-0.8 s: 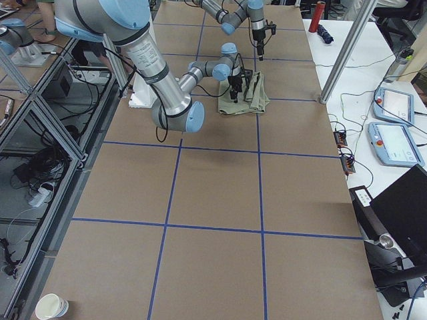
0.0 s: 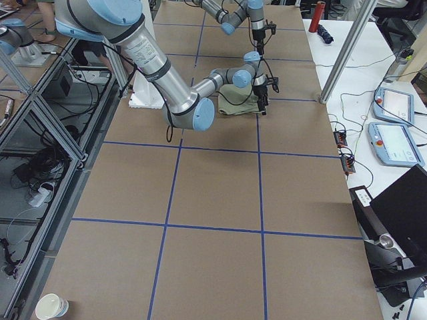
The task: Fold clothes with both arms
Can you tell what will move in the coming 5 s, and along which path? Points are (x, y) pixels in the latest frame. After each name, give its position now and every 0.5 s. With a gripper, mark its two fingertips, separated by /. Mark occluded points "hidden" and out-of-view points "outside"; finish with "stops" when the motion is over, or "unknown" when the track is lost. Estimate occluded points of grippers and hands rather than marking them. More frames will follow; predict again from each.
robot's left gripper: (262, 56)/(261, 61) (262, 56)/(261, 61) (262, 56)/(261, 62) (262, 56)/(261, 62) (262, 56)/(261, 62) (262, 56)/(261, 61) (261, 57)/(260, 63) (261, 66)/(263, 72) (261, 75)/(263, 78) (260, 77)/(261, 80) (261, 79)/(261, 79)
robot's right gripper: (269, 107)/(267, 116) (279, 99)/(277, 108) (268, 93)/(263, 102) (264, 98)/(259, 104) (263, 101)/(263, 101) (270, 106)/(270, 106) (273, 105)/(271, 108) (282, 93)/(278, 103) stops

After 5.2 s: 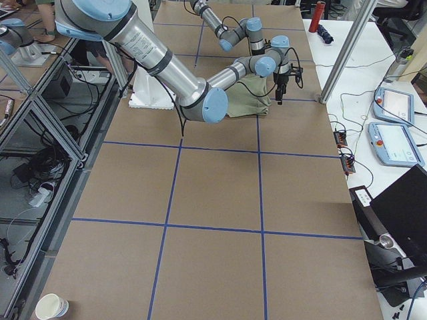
robot's left gripper: (263, 77)/(263, 77) (267, 72)/(267, 72) (267, 69)/(268, 72) (276, 48)/(275, 55) (283, 14)/(279, 21) outside outside outside stops
robot's right gripper: (284, 94)/(280, 105) (283, 95)/(280, 105) (283, 97)/(280, 107) (289, 108)/(288, 119) (301, 140)/(306, 156) (291, 173)/(300, 194) (251, 196)/(257, 219) (244, 195)/(247, 219) stops

